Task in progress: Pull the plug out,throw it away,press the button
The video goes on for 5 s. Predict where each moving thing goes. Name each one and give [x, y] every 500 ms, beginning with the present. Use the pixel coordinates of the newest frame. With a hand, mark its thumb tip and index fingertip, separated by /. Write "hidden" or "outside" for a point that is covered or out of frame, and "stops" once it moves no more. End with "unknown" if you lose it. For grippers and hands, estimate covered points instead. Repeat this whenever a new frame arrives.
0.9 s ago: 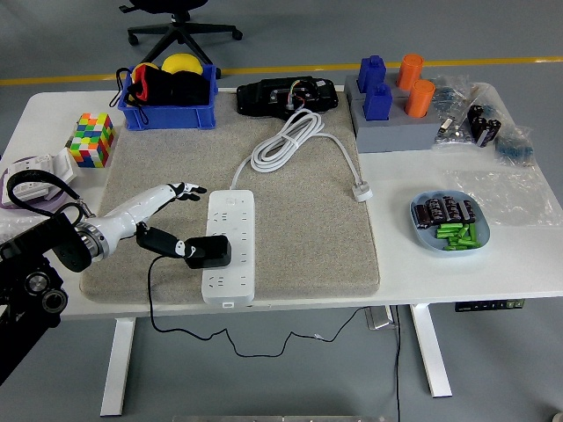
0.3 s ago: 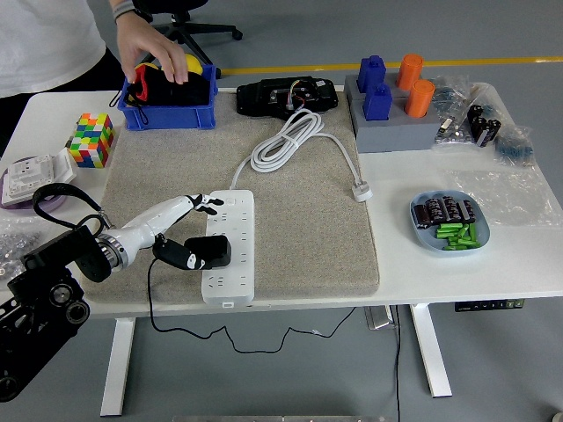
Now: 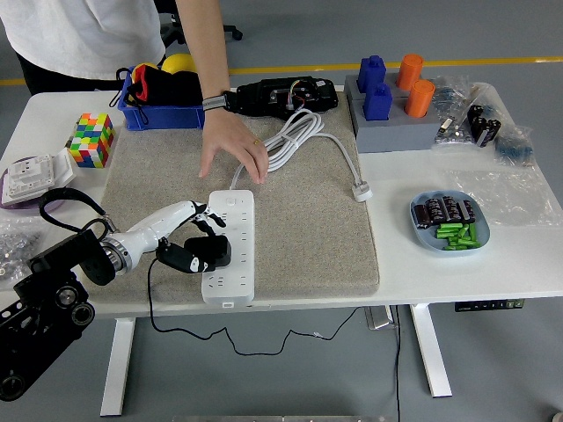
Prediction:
black power adapter plug: [208, 251] [211, 248] [201, 212] [183, 208] [169, 208] [161, 215] [161, 215] hidden hidden hidden hidden
white and black robot hand: [214, 267]/[224, 226] [219, 262]/[223, 229] [211, 226]/[213, 197] [195, 220]/[194, 189] [185, 217]/[183, 183] [194, 210]/[196, 168] [225, 204]/[234, 179] [222, 204]/[233, 205] [223, 199]/[235, 201] [218, 191]/[229, 195] [213, 158]/[227, 160]
human hand with wristwatch on the right: [201, 176]/[256, 181] [207, 198]/[257, 208] [211, 193]/[258, 208] [220, 191]/[258, 205] [225, 190]/[259, 203] stops
human hand on the left: outside outside [11, 35]/[6, 40] [18, 37]/[13, 43] [25, 41]/[21, 47] [27, 46]/[22, 52] [29, 49]/[24, 55] [32, 50]/[28, 57] [34, 52]/[30, 59] stops

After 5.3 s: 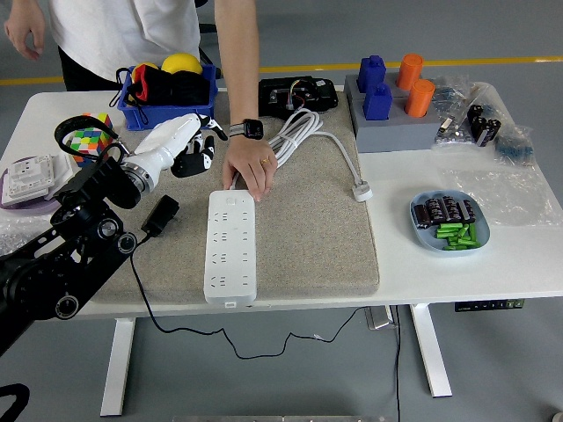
white and black robot hand: [210, 138]/[225, 139] [105, 143]/[108, 110] [53, 157]/[40, 125] [47, 162]/[29, 128] [61, 165]/[43, 130] [77, 165]/[60, 130] [100, 164]/[82, 129] [134, 171]/[119, 136] [151, 176]/[139, 140] [159, 179]/[148, 143] [156, 179]/[146, 144]
human hand with wristwatch on the right: [226, 189]/[258, 200] [174, 103]/[199, 116] outside outside outside outside outside outside outside outside outside
human hand on the left: [40, 51]/[36, 60] [31, 29]/[26, 33] outside outside outside outside outside outside outside outside outside

